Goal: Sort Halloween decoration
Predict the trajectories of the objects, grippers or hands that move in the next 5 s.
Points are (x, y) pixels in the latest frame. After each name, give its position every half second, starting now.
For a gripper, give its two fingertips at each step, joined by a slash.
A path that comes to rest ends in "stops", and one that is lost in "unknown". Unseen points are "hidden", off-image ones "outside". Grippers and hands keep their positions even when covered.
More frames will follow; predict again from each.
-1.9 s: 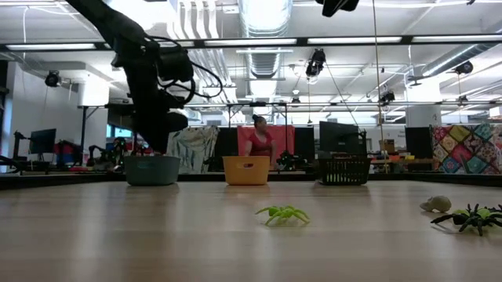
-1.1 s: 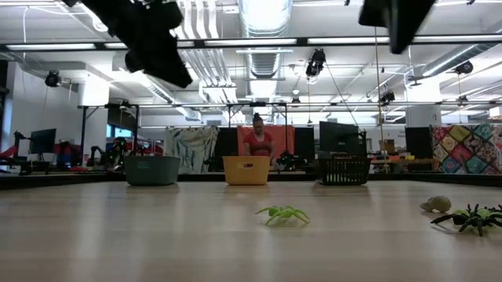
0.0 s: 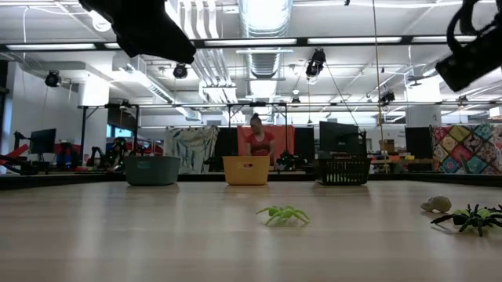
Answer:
robot's left gripper: (191, 60)/(192, 54) (192, 62)/(194, 57) (194, 60)/(195, 55) (194, 60)/(195, 55) (194, 60)/(195, 54) (194, 60)/(195, 54) (201, 65)/(203, 59) (218, 46)/(221, 37) (243, 67)/(248, 58) (246, 66)/(250, 57) (247, 64)/(251, 54)

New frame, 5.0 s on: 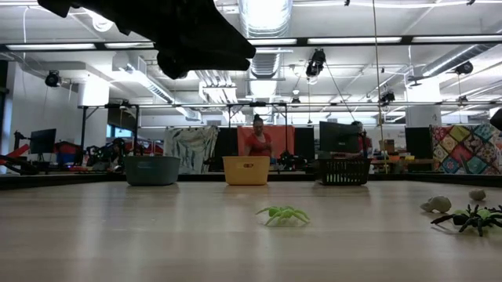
robot's left gripper: (247, 64)/(251, 54) (247, 63)/(252, 53) (247, 63)/(252, 53) (248, 62)/(253, 52) (249, 60)/(253, 50) (278, 31)/(282, 23) (352, 42)/(352, 42) (442, 80)/(442, 80) (473, 111)/(473, 111) (479, 102)/(479, 102) (500, 119)/(500, 119)

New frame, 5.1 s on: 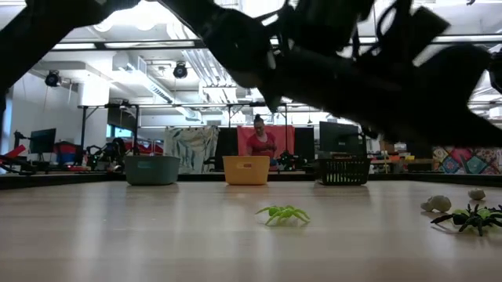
small gray toy skull: (436, 204) (436, 204) (436, 204) (436, 204) (436, 204) (436, 204) (436, 204) (436, 204) (405, 203) (327, 199) (249, 195)

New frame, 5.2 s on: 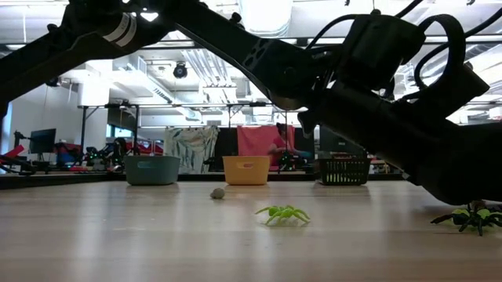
green toy spider: hidden hidden hidden hidden (495, 145) (447, 137) (368, 124) (329, 136) (340, 149) hidden hidden
robot's left gripper: outside outside outside (485, 153)/(485, 153) (441, 110)/(441, 110) (324, 21)/(324, 21) (258, 26)/(258, 26) (225, 40)/(225, 40) (224, 45)/(224, 45) (218, 62)/(218, 62) (202, 94)/(202, 94)
robot's right gripper: outside outside outside outside outside (446, 122)/(446, 122) (334, 104)/(334, 104) (329, 132)/(329, 132) (342, 147)/(343, 147) (339, 145)/(343, 145) (322, 113)/(324, 114)

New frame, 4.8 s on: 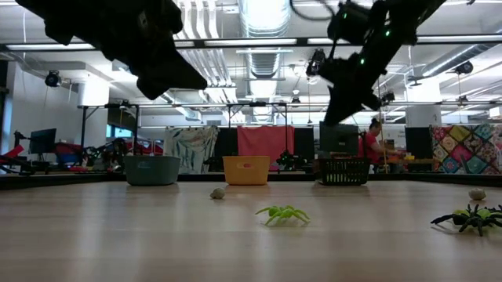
robot's left gripper: (204, 85)/(204, 85) (211, 111)/(210, 109) (218, 178)/(214, 181) (229, 196)/(226, 201) (136, 177)/(134, 178) outside outside outside outside outside outside
robot's right gripper: (327, 127)/(329, 128) (322, 90)/(323, 92) (334, 62)/(333, 65) (333, 61)/(332, 64) (332, 60)/(331, 64) (334, 64)/(332, 67) (334, 70)/(333, 73) stops

